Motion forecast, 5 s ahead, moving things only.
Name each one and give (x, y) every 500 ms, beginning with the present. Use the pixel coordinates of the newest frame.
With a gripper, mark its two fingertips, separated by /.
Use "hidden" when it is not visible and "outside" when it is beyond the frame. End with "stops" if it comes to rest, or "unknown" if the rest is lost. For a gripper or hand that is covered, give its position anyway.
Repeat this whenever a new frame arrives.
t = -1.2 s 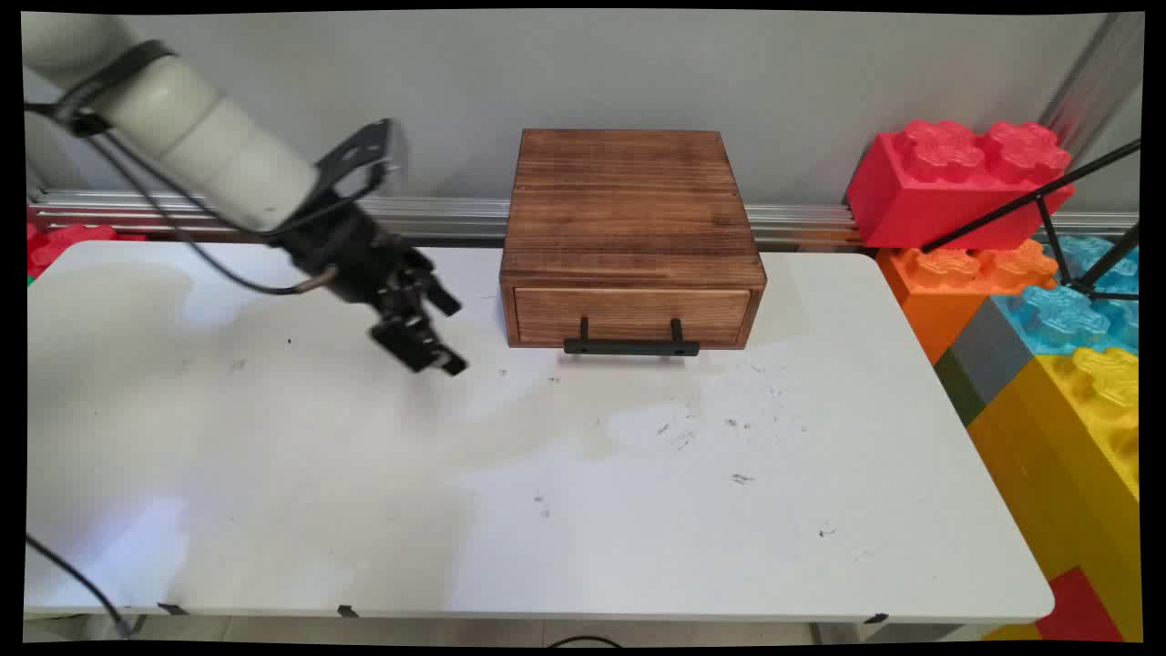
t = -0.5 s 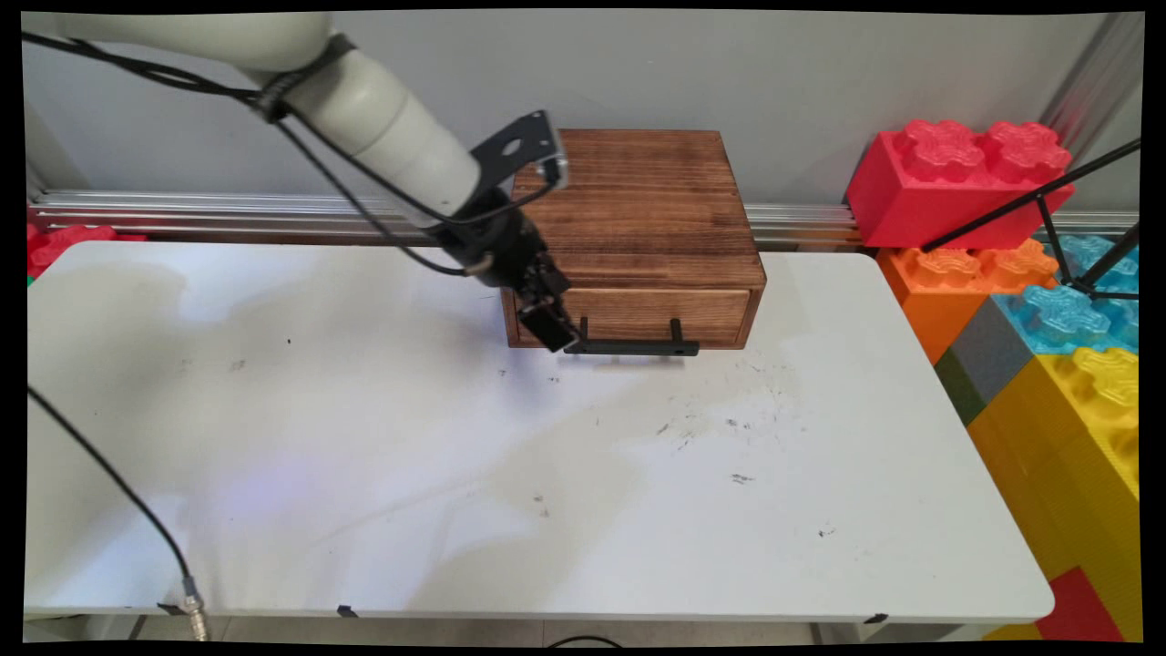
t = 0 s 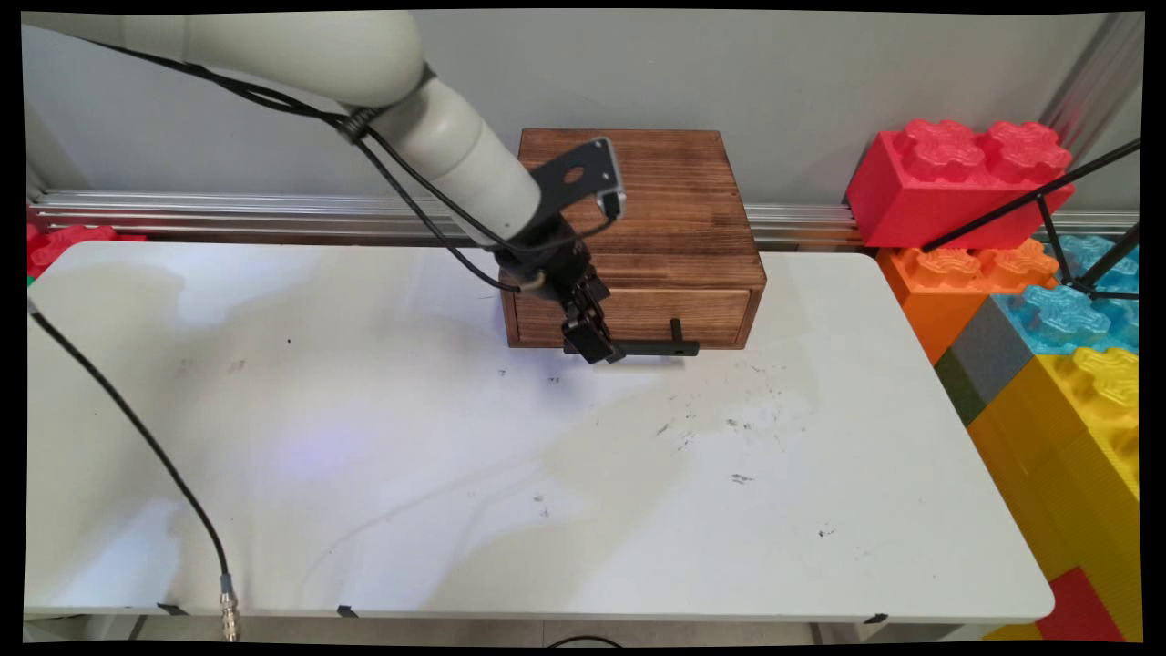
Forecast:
wooden drawer with black handle: (627, 250) (627, 250) (627, 250) (627, 250) (627, 250) (628, 252) (628, 255) (629, 268) (632, 285) (635, 305) (637, 325)
blue snack packet: hidden hidden hidden hidden hidden hidden hidden (638, 284) (639, 294) (640, 313) (642, 332)
black robot gripper: (614, 357)/(605, 297) (628, 375)/(620, 314) (630, 385)/(624, 323) (630, 392)/(625, 329) (630, 400)/(627, 336) (631, 406)/(627, 341) (632, 411)/(627, 346) (632, 428)/(627, 360) (634, 450)/(628, 380) (636, 476)/(629, 403) (637, 506)/(630, 428)

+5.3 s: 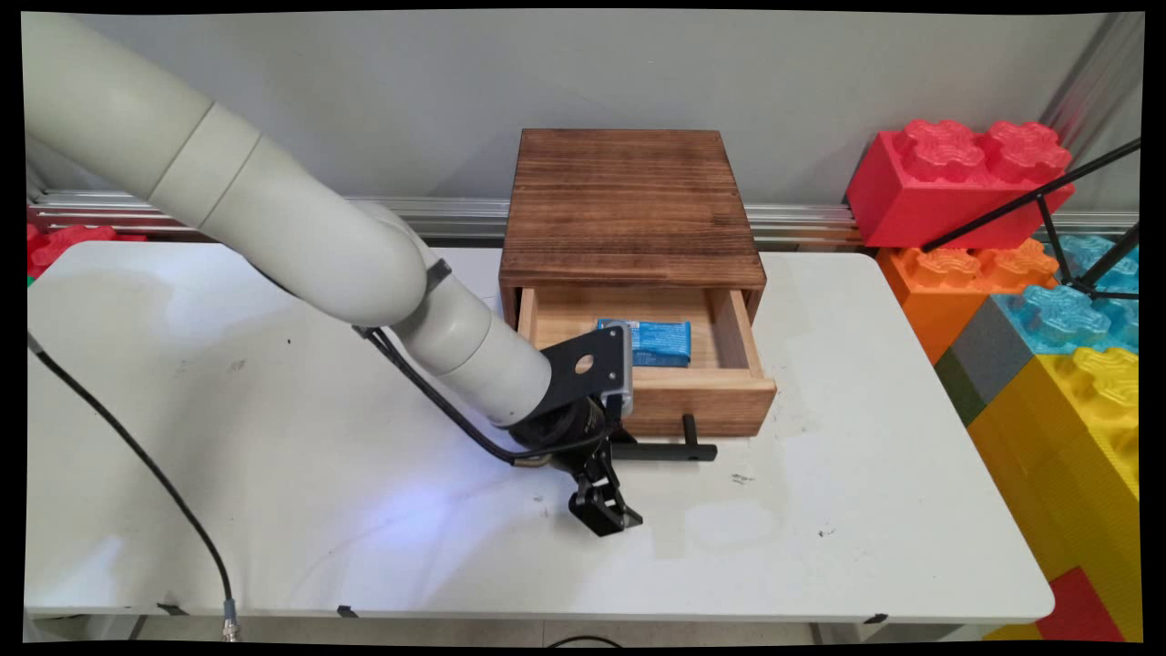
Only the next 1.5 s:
wooden drawer with black handle: (638, 335) (640, 351) (641, 366) (643, 381)
blue snack packet: (643, 343) (644, 357) (646, 371) (647, 384)
black robot gripper: (638, 521)/(630, 441) (638, 544)/(631, 461) (638, 567)/(632, 481) (638, 589)/(632, 499)

